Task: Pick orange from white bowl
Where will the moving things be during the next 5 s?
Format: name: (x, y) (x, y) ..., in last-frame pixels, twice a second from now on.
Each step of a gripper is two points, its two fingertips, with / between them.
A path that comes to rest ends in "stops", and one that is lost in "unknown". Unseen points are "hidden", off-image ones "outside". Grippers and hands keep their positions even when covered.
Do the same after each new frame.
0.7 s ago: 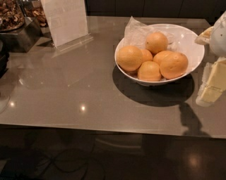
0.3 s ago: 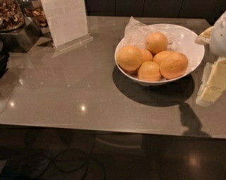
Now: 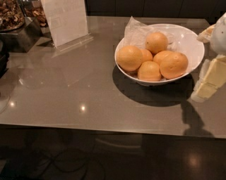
robot gripper with cream fingers: (197, 99)/(198, 38) (177, 81)/(189, 36) (169, 77)/(187, 38) (167, 79)/(187, 43) (163, 79)/(186, 47) (161, 79)/(185, 50) (159, 79)/(184, 52) (159, 79)/(182, 56) (161, 76)/(179, 60) stops

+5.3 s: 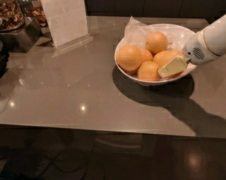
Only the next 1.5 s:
orange: (172, 64) (188, 53) (199, 48) (206, 46)
robot gripper with cream fingers: (160, 74)/(176, 59) (175, 64)/(192, 46) (184, 59)/(202, 41) (191, 58)/(208, 39)

